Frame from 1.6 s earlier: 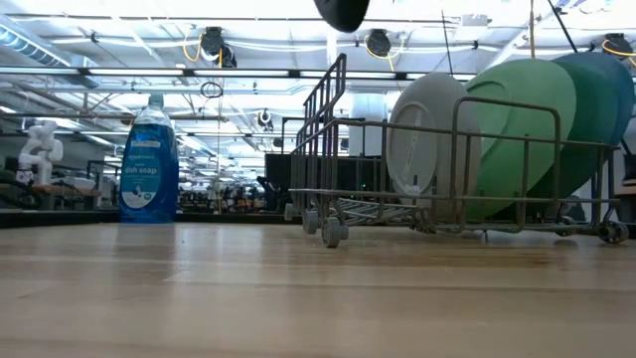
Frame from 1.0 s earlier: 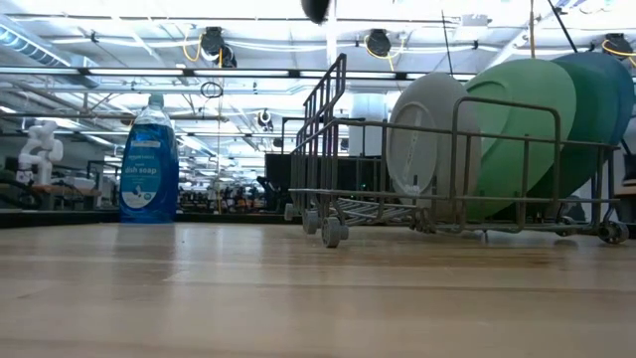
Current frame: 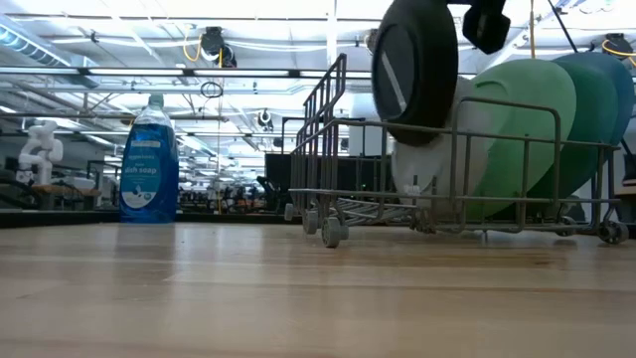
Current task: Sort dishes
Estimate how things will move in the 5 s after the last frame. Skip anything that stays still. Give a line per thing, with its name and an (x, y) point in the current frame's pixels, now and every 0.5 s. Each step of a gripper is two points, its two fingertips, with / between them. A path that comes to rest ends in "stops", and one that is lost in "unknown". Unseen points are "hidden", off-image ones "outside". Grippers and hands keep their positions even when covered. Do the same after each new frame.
black bowl: (414, 69) (418, 78) (421, 88) (423, 97) (424, 105) (421, 115) (414, 125) (413, 123) (413, 123) (416, 123) (421, 122)
light grey plate: (441, 148) (448, 150) (454, 152) (459, 154) (458, 155) (453, 157) (446, 159) stops
light green plate: (507, 140) (509, 141) (512, 141) (514, 141) (517, 141) (512, 142) (503, 144) (498, 145) stops
dark green plate: (549, 139) (549, 139) (549, 139) (549, 139) (548, 140) (539, 142) (525, 145) stops
blue plate: (566, 132) (567, 133) (567, 134) (567, 135) (564, 136) (555, 138) (541, 141) stops
robot's left gripper: outside outside outside outside outside outside outside outside outside (384, 58)/(389, 57) (392, 89)/(397, 88)
robot's right gripper: outside outside (438, 12)/(438, 12) (442, 29)/(442, 29) (435, 20)/(435, 20) (431, 51)/(431, 53) (429, 51)/(428, 73) (425, 31)/(423, 57) stops

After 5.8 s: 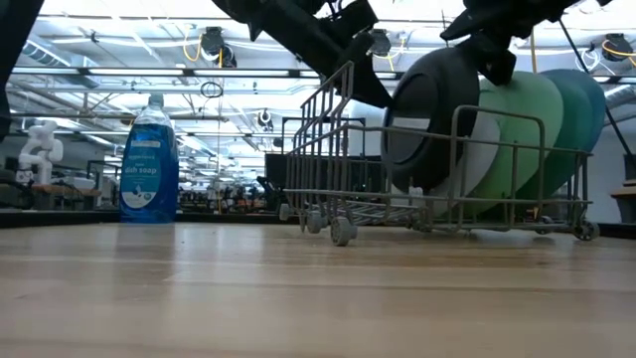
black bowl: (431, 120) (438, 130) (433, 127) (442, 135) (451, 143) (452, 146) (448, 146) (435, 142) (421, 139) (410, 138) (401, 136)
wire dish rack: (427, 177) (435, 177) (436, 177) (436, 177) (436, 177) (435, 177) (432, 177) (421, 177) (409, 177) (400, 176) (393, 175)
light grey plate: (447, 159) (455, 162) (453, 161) (454, 161) (455, 161) (453, 160) (449, 159) (440, 157) (429, 155) (419, 154) (412, 153)
light green plate: (501, 145) (509, 149) (503, 147) (503, 147) (503, 147) (500, 148) (496, 148) (484, 148) (473, 148) (465, 147) (457, 147)
dark green plate: (529, 145) (535, 148) (533, 147) (533, 147) (533, 147) (531, 148) (527, 148) (514, 148) (503, 148) (495, 147) (488, 147)
blue plate: (544, 142) (547, 145) (545, 144) (545, 144) (545, 144) (543, 144) (540, 144) (527, 145) (516, 144) (508, 143) (502, 142)
robot's left gripper: (384, 105)/(389, 105) (392, 76)/(398, 74) (388, 85)/(393, 83) (388, 85)/(393, 82) (386, 90)/(390, 87) (379, 99)/(383, 96) (379, 99)/(383, 97) (377, 101)/(381, 99) (378, 101)/(382, 99) (385, 84)/(391, 83) (380, 80)/(381, 81)
robot's right gripper: (438, 39)/(437, 58) (438, 69)/(441, 83) (426, 61)/(427, 74) (431, 56)/(435, 66) (429, 56)/(433, 63) (457, 89)/(463, 92) (457, 93)/(463, 98) (431, 78)/(434, 86) (430, 71)/(430, 79) (415, 74)/(413, 81) (410, 65)/(407, 73)

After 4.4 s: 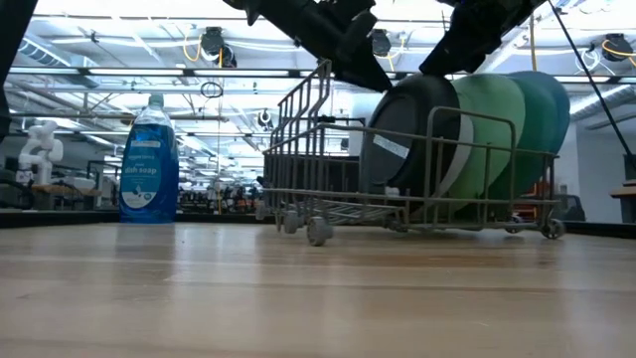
black bowl: (411, 138) (403, 137) (398, 136) (404, 143) (408, 146) (408, 145) (408, 145) (408, 145) (406, 144) (398, 141) (392, 130)
wire dish rack: (401, 176) (394, 175) stops
dark green plate: (497, 147) (490, 147) (484, 146) stops
blue plate: (510, 143) (503, 142) (498, 142) stops
robot's left gripper: (381, 91)/(387, 89) (382, 81)/(385, 82) (367, 92)/(364, 92) (343, 111)/(340, 111) (321, 122)/(319, 121) (351, 91)/(349, 90) (306, 31)/(307, 28) (298, 58)/(299, 55) (300, 55)/(300, 52) stops
robot's right gripper: (417, 73)/(416, 80) (412, 67)/(409, 75) (402, 53)/(398, 59) (400, 60)/(402, 69) (403, 49)/(408, 63) outside outside/(412, 18) (425, 53)/(443, 72) (440, 83)/(462, 95) (404, 88)/(424, 101) (388, 89)/(391, 92)

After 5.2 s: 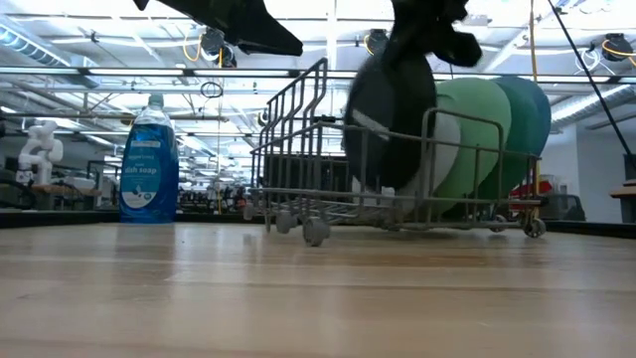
black bowl: (390, 120) (387, 111) (378, 118) (386, 123) (392, 126) (392, 128) (392, 128) (381, 131) (370, 136) (366, 135) (377, 123)
robot's right gripper: (383, 76)/(385, 78) (380, 70)/(382, 72) (371, 74)/(373, 77) (376, 85)/(378, 88) (390, 98)/(403, 107) (372, 87)/(388, 100) (369, 98)/(381, 110) (365, 106)/(371, 113) (363, 110)/(369, 117) (365, 108)/(369, 112) (375, 82)/(378, 86)

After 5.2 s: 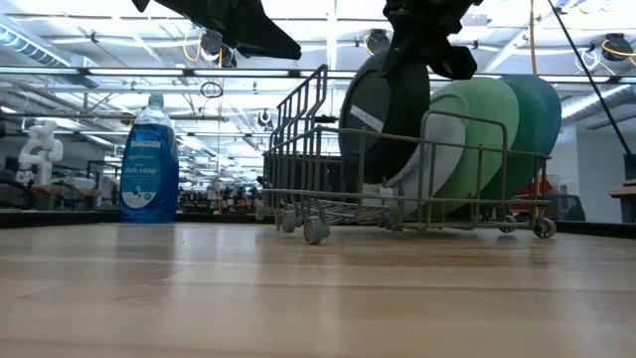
black bowl: (384, 116) (388, 128) (386, 132) (385, 136) (385, 141) (387, 146) (396, 148) (409, 156) stops
robot's left gripper: (299, 57)/(299, 53) (299, 57)/(299, 53) (299, 57)/(298, 54) (299, 57)/(298, 54) (299, 57)/(298, 54) (299, 57)/(298, 54) (299, 57)/(299, 53) (298, 60)/(297, 57) (222, 23)/(221, 16) (191, 97)/(189, 93) (181, 123)/(180, 123)
robot's right gripper: (380, 80)/(383, 83) (384, 94)/(388, 98) (380, 108)/(387, 114) (371, 91)/(389, 107) (392, 81)/(410, 96) (403, 62)/(419, 74) (392, 94)/(393, 94) (395, 74)/(395, 74) outside (516, 51)/(516, 51) (528, 64)/(528, 64)

